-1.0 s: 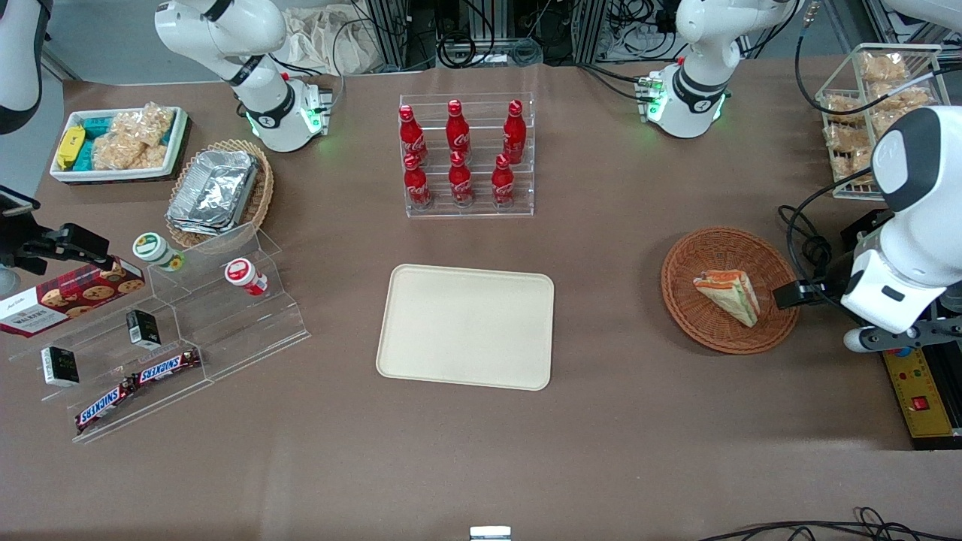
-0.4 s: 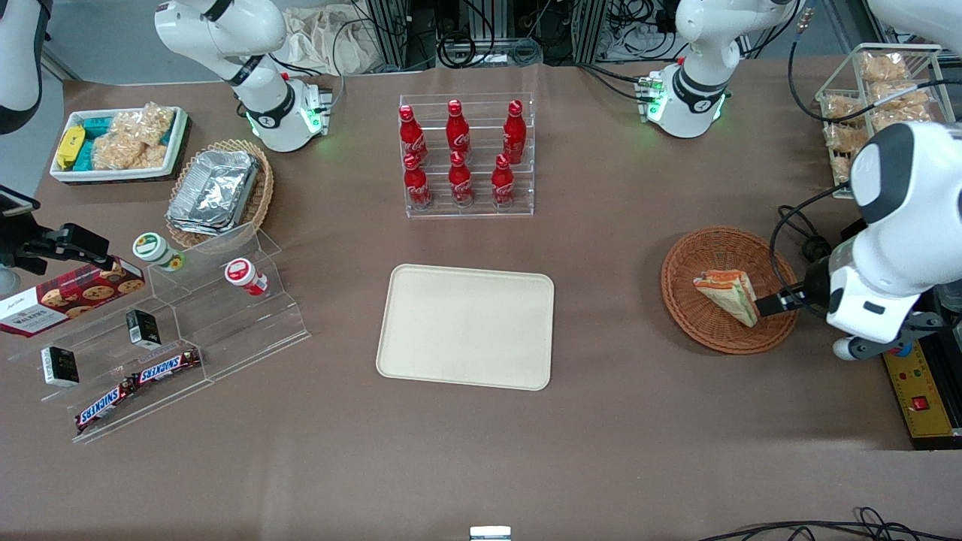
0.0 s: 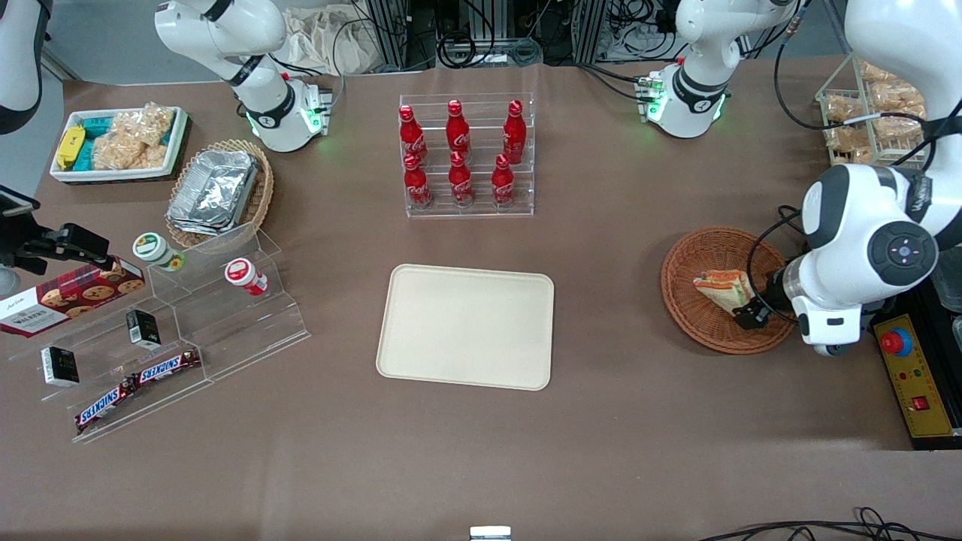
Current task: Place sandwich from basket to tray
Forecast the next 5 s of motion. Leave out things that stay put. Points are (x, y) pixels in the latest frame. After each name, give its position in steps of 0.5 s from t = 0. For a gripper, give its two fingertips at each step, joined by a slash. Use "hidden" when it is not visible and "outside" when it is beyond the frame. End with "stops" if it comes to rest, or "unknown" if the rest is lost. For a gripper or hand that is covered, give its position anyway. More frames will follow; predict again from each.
wrapped triangular sandwich: (729, 295) (729, 295) (729, 295) (729, 295) (729, 294) (728, 292) (659, 296) (579, 301) (536, 314) (528, 320) (528, 320)
gripper: (745, 321)/(774, 286) (750, 313)/(769, 280) (743, 314)/(757, 279) (731, 310)/(743, 279) (732, 303)/(737, 291) (735, 296)/(739, 290) (669, 290)/(675, 285) (566, 284)/(574, 281) (522, 303)/(529, 302) (515, 315)/(537, 313) (530, 322)/(572, 315)

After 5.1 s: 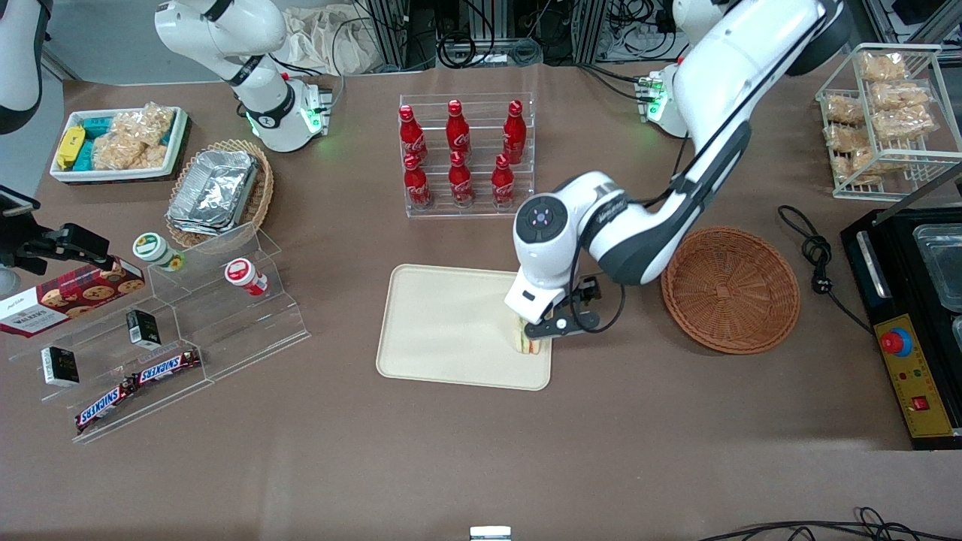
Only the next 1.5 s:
gripper: (540, 317)/(584, 309) (608, 313)/(657, 301) (656, 314)/(705, 301) (674, 305)/(722, 290)

